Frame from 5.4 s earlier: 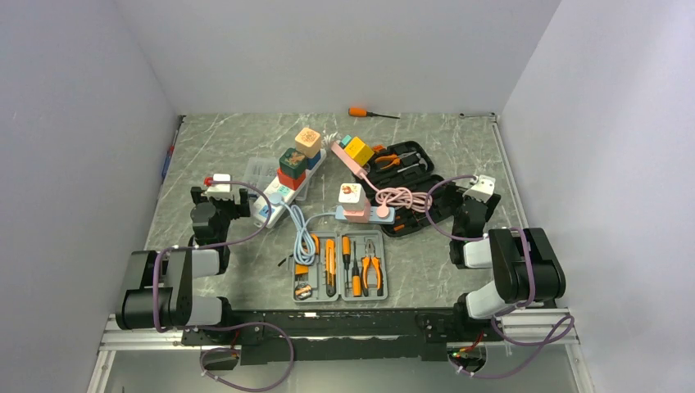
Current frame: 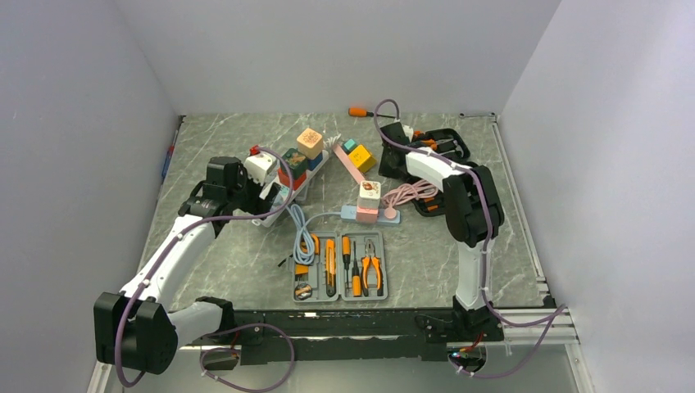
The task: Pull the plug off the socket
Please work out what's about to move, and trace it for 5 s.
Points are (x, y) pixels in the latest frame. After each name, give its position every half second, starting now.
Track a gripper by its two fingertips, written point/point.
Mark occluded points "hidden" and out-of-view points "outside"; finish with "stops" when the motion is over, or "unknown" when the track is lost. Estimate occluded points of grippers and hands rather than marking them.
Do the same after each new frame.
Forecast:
black tool case: (442, 173) (445, 171) (449, 169) (452, 168) (455, 166) (459, 165) (462, 163) stops
grey tool case: (339, 266) (342, 264) (346, 263) (350, 261) (353, 260) (357, 258) (361, 256) (364, 255) (368, 255) stops
robot's left gripper: (245, 186)/(271, 203) (244, 185)/(271, 202) (244, 184)/(271, 201) (244, 184)/(271, 201) (242, 188)/(269, 205) (242, 188)/(269, 207) (243, 204)/(267, 223) stops
robot's right gripper: (386, 175)/(387, 175) (407, 184)/(407, 184) (424, 170)/(424, 170) (417, 162)/(430, 167) (397, 169)/(420, 174) (394, 245)/(413, 247) (377, 253)/(390, 254) (388, 251)/(393, 253) (423, 242)/(445, 251) (348, 236)/(348, 236) (311, 255)/(312, 255)

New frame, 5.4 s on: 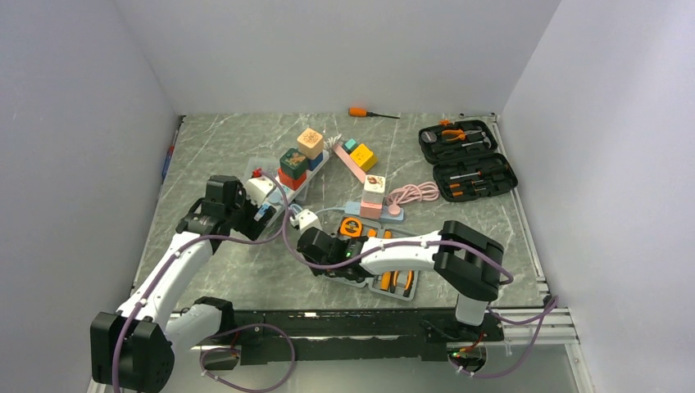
grey tool case: (372, 257) (382, 258) (392, 258) (401, 258) (411, 258) (421, 259) (430, 259) (440, 259) (450, 260) (459, 260) (469, 260)
clear plastic organizer box: (276, 179) (272, 179) (269, 178) (266, 178) (262, 178) (259, 177) (255, 177) (252, 176) (248, 176) (245, 176) (241, 175)
robot's left gripper: (236, 204)/(261, 224) (235, 205)/(260, 225) (236, 205)/(261, 226) (238, 205)/(262, 225) (238, 205)/(263, 225) (238, 204)/(263, 225) (238, 204)/(263, 225) (239, 204)/(263, 225) (239, 203)/(263, 225) (239, 203)/(263, 225) (229, 191)/(256, 208)
robot's right gripper: (310, 261)/(310, 260) (331, 263)/(331, 263) (373, 263)/(373, 263) (352, 228)/(352, 228) (360, 229)/(360, 229) (388, 242)/(388, 242) (413, 237)/(413, 237) (428, 234)/(428, 234) (412, 251)/(414, 252) (429, 268)/(429, 268) (403, 223)/(416, 228)

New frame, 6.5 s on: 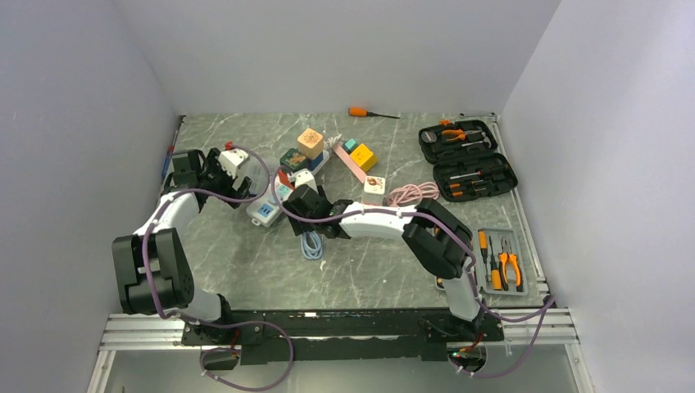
white power strip with cube adapters: (289, 182) (301, 181) (317, 179) (318, 183) (315, 186) (313, 190) (311, 194) (309, 197) (307, 201) (305, 205) (303, 208)
light blue round plug: (276, 200) (290, 199) (310, 199) hidden hidden hidden hidden hidden hidden hidden hidden
light blue coiled cable: (309, 231) (322, 233) (339, 234) (343, 237) (340, 242) (338, 246) (336, 250) (334, 254) (331, 258) (331, 262) (332, 265)
clear plastic organizer box: (236, 174) (245, 176) (257, 180) (254, 179) (247, 178) (240, 176) (233, 174) (226, 173) (219, 171) stops
robot's left gripper: (228, 173)/(249, 192) (246, 172)/(263, 194) (263, 162)/(277, 186) (278, 164)/(291, 188) (299, 165)/(311, 190) (300, 161)/(312, 187) (265, 152)/(280, 175) (235, 159)/(252, 181) (213, 147)/(238, 167) (230, 197)/(253, 215) (230, 204)/(254, 223)
robot's right gripper: (296, 223)/(316, 214) (317, 216)/(318, 216) (334, 219)/(335, 219) (346, 225)/(347, 225) (353, 229)/(354, 228) (355, 232)/(356, 231) (353, 232)/(354, 232) (340, 235)/(341, 235) (327, 239)/(328, 238) (315, 256)/(316, 255) (316, 253)/(331, 241)

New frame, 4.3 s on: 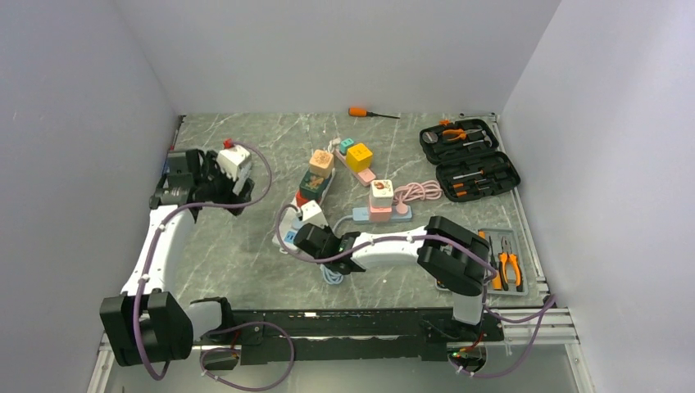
white power strip with cube adapters: (305, 203) (304, 207) (302, 211) (301, 214) (301, 216) (300, 223) (299, 222) (298, 212) stops
light blue coiled cable: (330, 261) (331, 264) (332, 267) (334, 269) (336, 269) (338, 277) (339, 273) (336, 263) (333, 261) (333, 261) (325, 264)
pink power strip with yellow cube: (355, 161) (353, 163) (351, 165) (350, 167) (349, 169) (346, 174) stops
robot's left gripper: (226, 180)/(250, 199) (229, 201)/(253, 220) (230, 203)/(253, 222) (230, 202)/(253, 222) (234, 206)/(255, 230) (244, 219)/(257, 250) (248, 218)/(261, 249) (258, 230)/(263, 261) (268, 231)/(270, 258) (276, 233)/(275, 252) (277, 238)/(277, 245)
robot's right gripper: (319, 247)/(320, 246) (309, 266)/(324, 253) (316, 247)/(329, 235) (312, 244)/(319, 239) (309, 248)/(309, 247) (308, 259)/(308, 258) (307, 251)/(308, 250) (307, 241)/(308, 240) (304, 239)/(305, 238) stops

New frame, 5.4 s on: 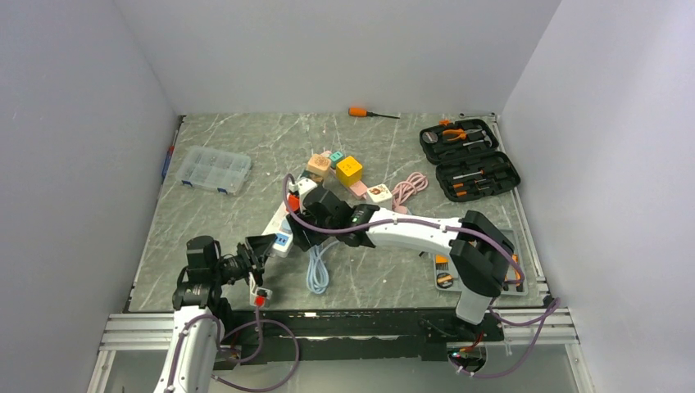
white power strip with cube adapters: (300, 207) (299, 206) (298, 206) (297, 206) (296, 206) (296, 206) (296, 206) (295, 199) (293, 194) (292, 190) (288, 198)
light blue coiled cable: (318, 267) (319, 266) (318, 266) (317, 266) (318, 264) (324, 259) (330, 252) (334, 253) (336, 264) (337, 273) (337, 273)
robot's left gripper: (275, 237)/(275, 244) (273, 235)/(273, 243) (272, 235)/(272, 242) (272, 235)/(271, 242) (271, 234)/(270, 241) (270, 234)/(269, 241) (271, 235)/(269, 242) (270, 230)/(268, 238) (264, 216)/(263, 223) (261, 221)/(259, 230) (257, 228)/(249, 254)
robot's right gripper: (294, 241)/(309, 231) (291, 230)/(306, 216) (291, 230)/(304, 217) (299, 238)/(313, 223) (302, 230)/(307, 223) (302, 225)/(303, 224) (308, 215)/(309, 214) (317, 217)/(319, 216) (312, 255)/(319, 249) (297, 264)/(316, 247) (330, 222)/(357, 212)

